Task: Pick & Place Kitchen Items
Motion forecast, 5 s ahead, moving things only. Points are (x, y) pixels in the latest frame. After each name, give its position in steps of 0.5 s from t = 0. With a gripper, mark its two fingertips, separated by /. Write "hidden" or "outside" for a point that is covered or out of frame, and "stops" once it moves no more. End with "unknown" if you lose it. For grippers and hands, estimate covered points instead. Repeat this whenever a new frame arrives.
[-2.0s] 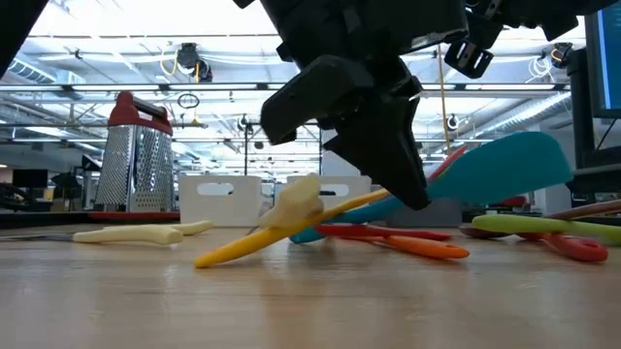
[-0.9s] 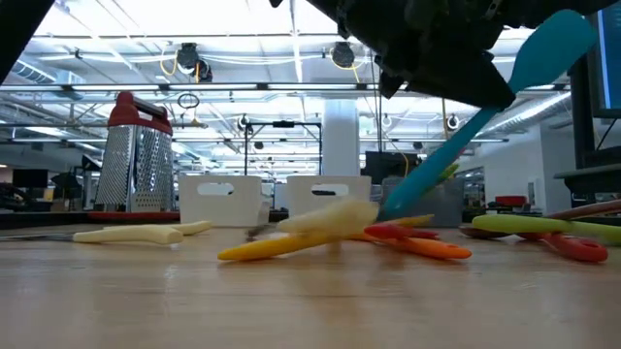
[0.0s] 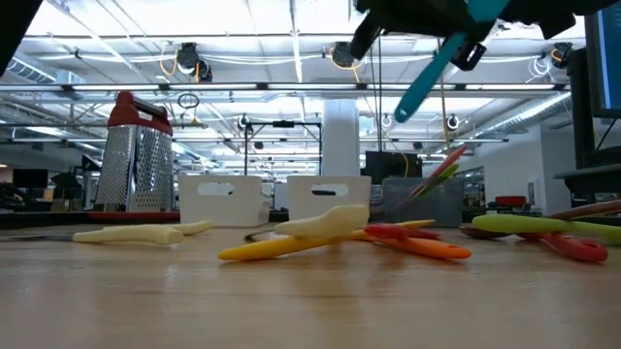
teal spatula: (456, 41) (416, 67) (393, 93) (393, 81) (398, 61) (403, 40) (404, 30) (405, 23) (408, 22) (411, 23) (413, 38)
robot's left gripper: (467, 25)/(467, 24) (424, 54)/(424, 54) (402, 87)/(402, 87) (392, 90)/(392, 90) (406, 42)/(406, 42) (410, 29)/(410, 29) (413, 24)/(414, 24) (413, 16)/(413, 16) (413, 16)/(413, 16) (413, 14)/(413, 14) (401, 33)/(403, 22)
robot's right gripper: outside outside outside/(401, 3) (418, 30)/(413, 47) (410, 46)/(409, 63) (404, 43)/(406, 71) (395, 29)/(396, 60) (387, 24)/(387, 49) (383, 35)/(383, 36) (385, 33)/(385, 34) (389, 43)/(389, 44)

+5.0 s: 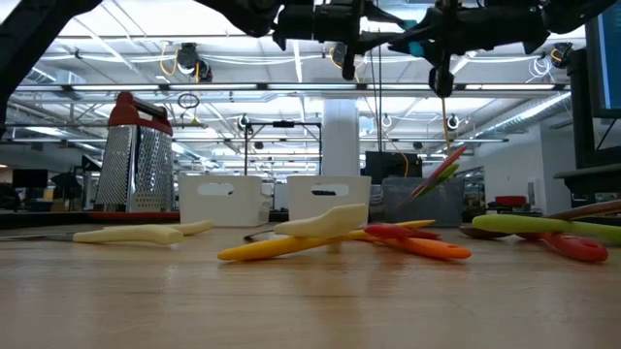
teal spatula: (413, 38) (441, 60) (437, 101) (436, 118) (436, 136) (435, 151) (433, 155) (431, 158) (434, 162) (437, 167) (439, 169)
robot's left gripper: (401, 33)/(403, 22) (379, 53)/(382, 38) (386, 66)/(390, 51) (387, 65)/(391, 50) (383, 66)/(387, 54) (379, 69)/(383, 57) (379, 69)/(383, 57) (379, 69)/(383, 57) (382, 69)/(387, 56) (389, 75)/(393, 60) (408, 73)/(413, 53)
robot's right gripper: (389, 43)/(389, 44) (425, 57)/(425, 58) (422, 92)/(423, 93) (417, 116)/(418, 117) (417, 128)/(418, 129) (417, 144)/(419, 146) (414, 141)/(423, 148) (409, 120)/(420, 133) (417, 86)/(426, 100) (430, 51)/(435, 67) (454, 1)/(452, 25)

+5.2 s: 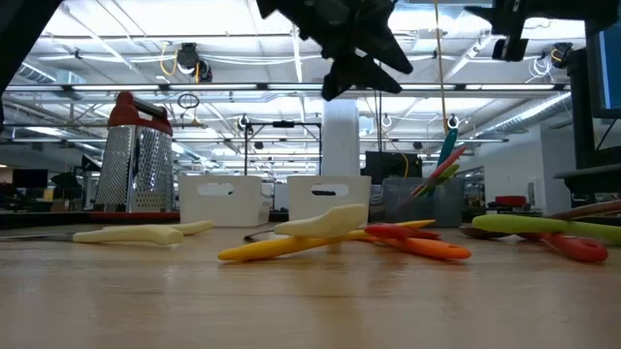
yellow spatula: (326, 239) (326, 239) (326, 239) (326, 239) (326, 239) (326, 239) (328, 238) (335, 233) (378, 169) (407, 96) (435, 24)
red spatula: (401, 233) (401, 233) (401, 233) (401, 233) (401, 233) (401, 233) (407, 233) (438, 234) stops
cream-handled knife: (310, 223) (310, 223) (310, 223) (310, 223) (310, 223) (310, 223) (310, 222) (292, 219) (315, 172) (306, 210) (296, 248)
cream-handled knife: (309, 231) (309, 231) (309, 231) (309, 231) (309, 231) (309, 231) (309, 231) (309, 226) (346, 184) (371, 206) (396, 227)
robot's left gripper: (399, 90)/(408, 72) (394, 76)/(407, 60) (386, 142)/(400, 133) (375, 164)/(389, 157) (372, 202)/(386, 202) (362, 224)/(374, 227) (362, 255)/(371, 260) (369, 244)/(370, 244) (416, 163)/(417, 162) (460, 69)/(461, 68) (441, 17)/(441, 16)
robot's right gripper: outside/(465, 5) outside outside outside stops

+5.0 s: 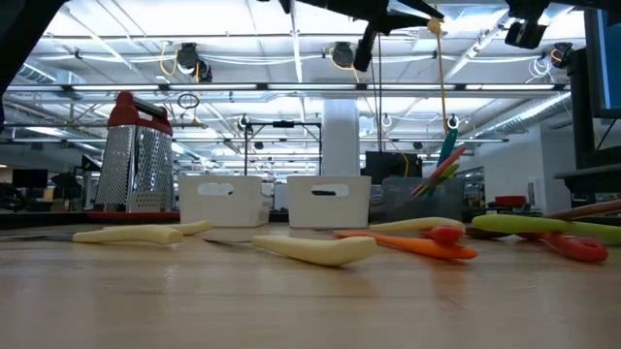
yellow spatula: (435, 24) (411, 47) (408, 110) (406, 141) (408, 146) (408, 150) (415, 142) (412, 145) (417, 169) (419, 181) (419, 181)
robot's left gripper: (441, 17)/(441, 16) (411, 52)/(411, 52) (412, 113)/(412, 113) (407, 145)/(407, 144) (409, 155)/(409, 154) (406, 157)/(406, 157) (414, 148)/(414, 148) (410, 154)/(411, 151) (406, 155)/(411, 143) (406, 140)/(410, 122) (452, 65)/(456, 41)
robot's right gripper: outside outside outside outside outside outside outside outside outside outside outside/(480, 0)

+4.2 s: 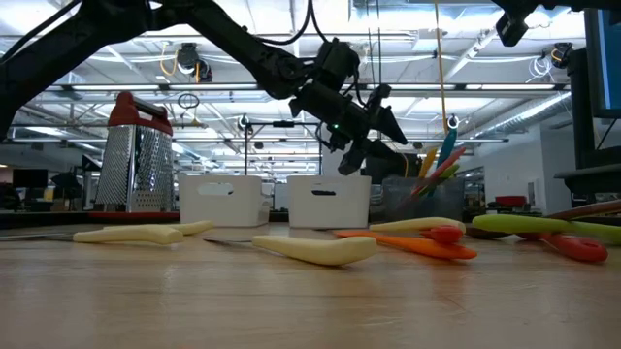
robot's left gripper: (402, 158)/(407, 141) (422, 104)/(423, 83) (461, 48)/(469, 24) (415, 94)/(435, 74) (412, 120)/(434, 105) (435, 142)/(465, 119) (420, 183)/(473, 151) (430, 188)/(479, 158) (419, 206)/(465, 184) (421, 240)/(469, 223) (405, 267)/(440, 261)

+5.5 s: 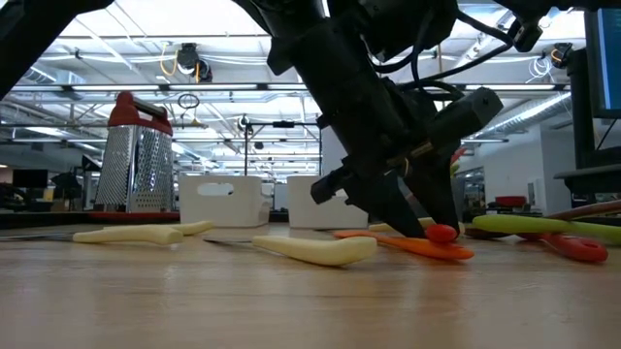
red spatula: (440, 234) (423, 233) (405, 233) (397, 232) (391, 232) (385, 218) (385, 203) (376, 186) (364, 160) (378, 133) (403, 63)
orange spatula: (406, 244) (400, 244) (395, 244) stops
cream-handled knife: (396, 227) (396, 227) (399, 227) (400, 227) (398, 226) (394, 219) (414, 211) (412, 202) (407, 218) (409, 231) (409, 231)
robot's left gripper: (404, 260)/(433, 258) (401, 261)/(421, 261) (408, 263)/(409, 263) (410, 244)/(412, 244) (411, 238)/(412, 238) (408, 221)/(409, 221) (421, 209)/(421, 209) (417, 195)/(417, 195) (395, 165)/(395, 165) (403, 151)/(403, 151) (448, 52)/(448, 52)
robot's right gripper: outside outside outside outside outside outside outside outside outside outside (520, 41)/(511, 77)

